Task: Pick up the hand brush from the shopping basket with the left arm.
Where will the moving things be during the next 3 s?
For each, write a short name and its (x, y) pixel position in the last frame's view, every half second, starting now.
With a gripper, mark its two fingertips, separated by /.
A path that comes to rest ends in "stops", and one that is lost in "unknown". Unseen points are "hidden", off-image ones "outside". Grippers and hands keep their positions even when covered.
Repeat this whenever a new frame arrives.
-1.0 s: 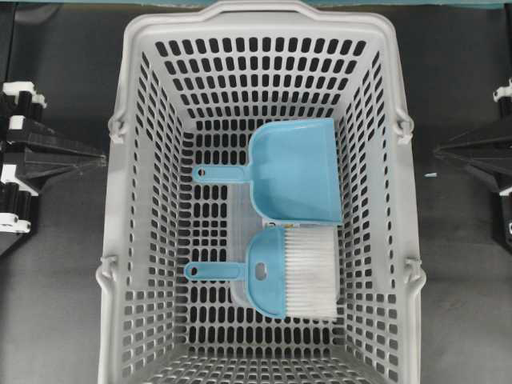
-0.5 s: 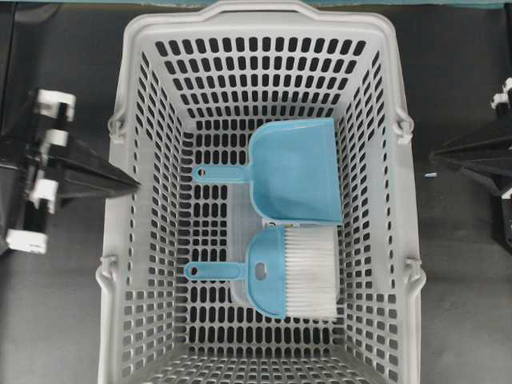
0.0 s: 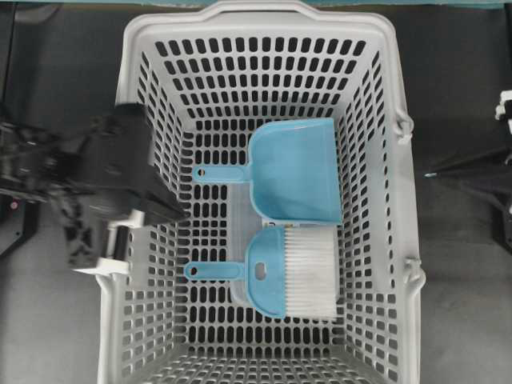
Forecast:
robot's left gripper: (190, 216)/(189, 222) (220, 211)/(213, 271) (228, 239)/(224, 299) (223, 243)/(220, 299) (221, 246)/(218, 300) (220, 250)/(218, 296) (219, 273)/(217, 290)
robot's right gripper: (445, 192)/(442, 170) (462, 220)/(449, 151) (466, 220)/(452, 151) (465, 225)/(450, 155) (463, 227)/(449, 158) stops

